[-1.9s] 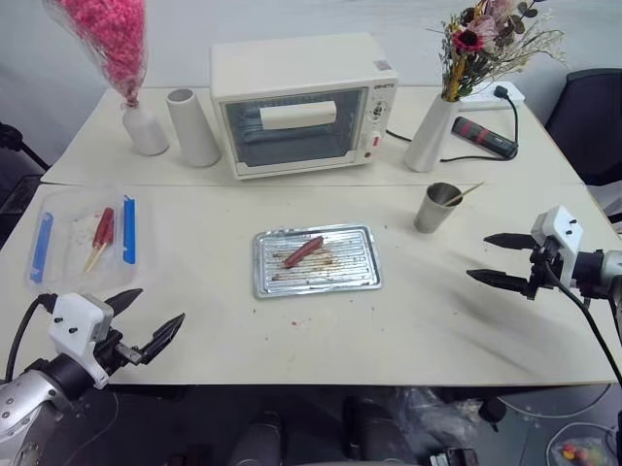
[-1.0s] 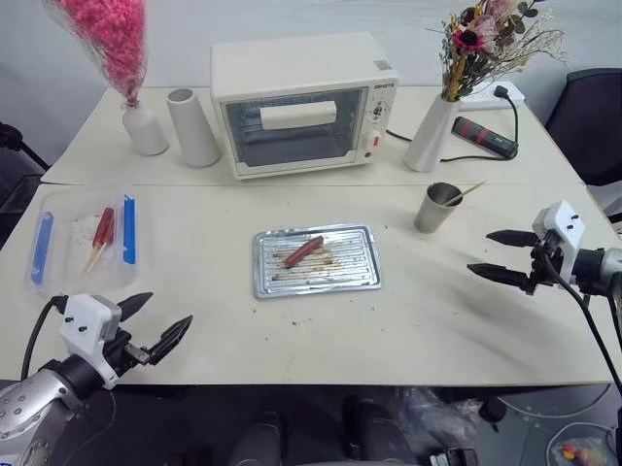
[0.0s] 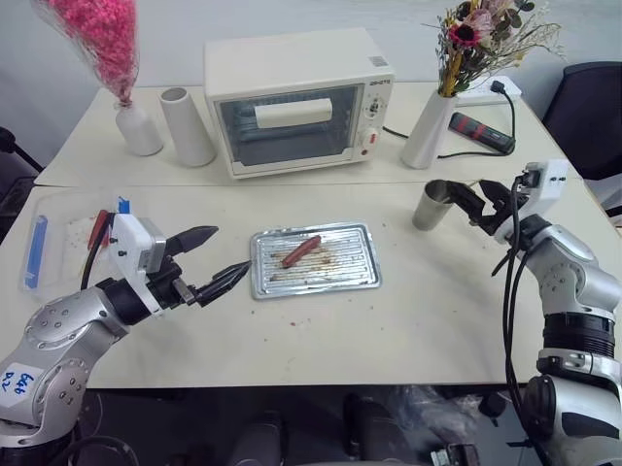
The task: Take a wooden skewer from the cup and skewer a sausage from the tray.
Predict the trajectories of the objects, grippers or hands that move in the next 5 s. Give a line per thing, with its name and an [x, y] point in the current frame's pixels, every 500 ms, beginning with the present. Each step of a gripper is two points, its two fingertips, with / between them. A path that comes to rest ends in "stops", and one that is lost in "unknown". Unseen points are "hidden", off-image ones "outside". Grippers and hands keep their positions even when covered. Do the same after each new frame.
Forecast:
wooden skewer: [452, 197] [450, 195] [452, 192] [465, 154] [346, 199] [300, 211] [294, 212] [285, 210] [274, 208] [232, 238] [207, 258]
left gripper: [218, 228]/[252, 261] [218, 222]/[252, 256] [231, 221]/[263, 258] [243, 220]/[273, 260] [262, 220]/[291, 263] [275, 210]/[306, 251] [282, 206]/[300, 228] [273, 209]/[284, 222] [260, 214]/[266, 222] [213, 249]/[218, 255] [184, 271]/[189, 277]
right gripper: [446, 183]/[479, 181] [451, 178]/[461, 177] [453, 173]/[458, 170] [481, 116]/[485, 111] [356, 161]/[359, 157] [317, 171]/[320, 166] [315, 173]/[317, 168] [318, 178]/[316, 169] [323, 185]/[316, 170] [297, 219]/[297, 192] [283, 254]/[277, 221]

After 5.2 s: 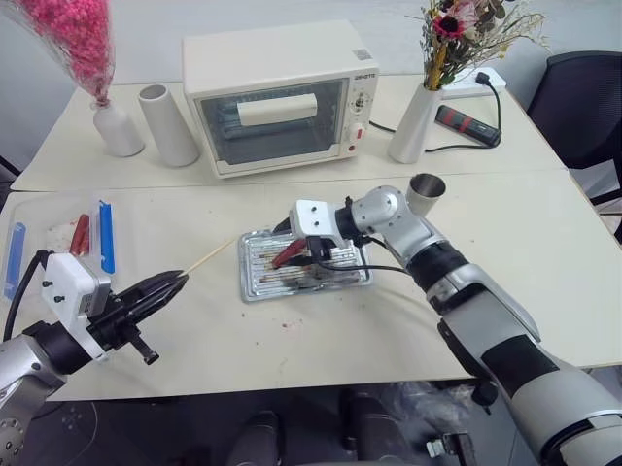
wooden skewer: [207, 257] [204, 251] [204, 245] [212, 250] [240, 270] [267, 282] [267, 281] [267, 279] [266, 276] stops
red sausage: [291, 251] [286, 253] [283, 256] [290, 260] [312, 261] [327, 264] [329, 265] [326, 264] [325, 263] [324, 261] [319, 257]
left gripper: [184, 271]/[189, 277] [182, 263]/[187, 269] [183, 258]/[187, 263] [191, 261]/[196, 267] [217, 277]/[220, 284] [237, 287]/[239, 294] [237, 284]/[239, 292] [239, 281]/[241, 289] [239, 278]/[240, 286] stops
right gripper: [286, 263]/[272, 231] [288, 267]/[281, 240] [287, 263]/[283, 246] [297, 263]/[295, 252] [320, 264]/[319, 255] [336, 268]/[336, 257] [338, 270]/[337, 258] [335, 269]/[334, 257] [333, 268]/[333, 257] [333, 267]/[333, 255] [328, 263]/[328, 251]

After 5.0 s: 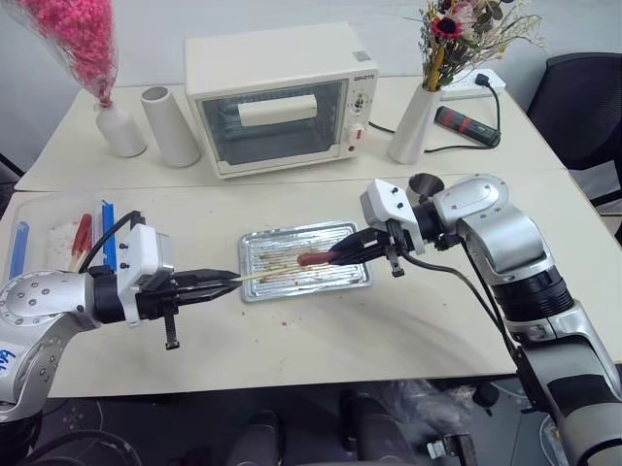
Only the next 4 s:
wooden skewer: [267, 273] [262, 269] [261, 265] [263, 266] [266, 263] [265, 256] [187, 240] [40, 241] [38, 269]
red sausage: [319, 257] [321, 256] [322, 255] [320, 255] [311, 255] [297, 249] [216, 218] [58, 207] [52, 246]
left gripper: [240, 275]/[242, 282] [234, 271]/[236, 279] [233, 267]/[234, 276] [234, 269]/[235, 276] [239, 265]/[240, 273] [238, 259]/[241, 267] [164, 251]/[168, 257] [30, 252]/[37, 255] [27, 263]/[33, 271]
right gripper: [328, 263]/[328, 251] [329, 262]/[330, 251] [330, 261]/[331, 249] [329, 261]/[329, 249] [320, 260]/[321, 248] [317, 253]/[318, 237] [313, 219]/[316, 186] [316, 217]/[327, 171] [319, 223]/[327, 174]

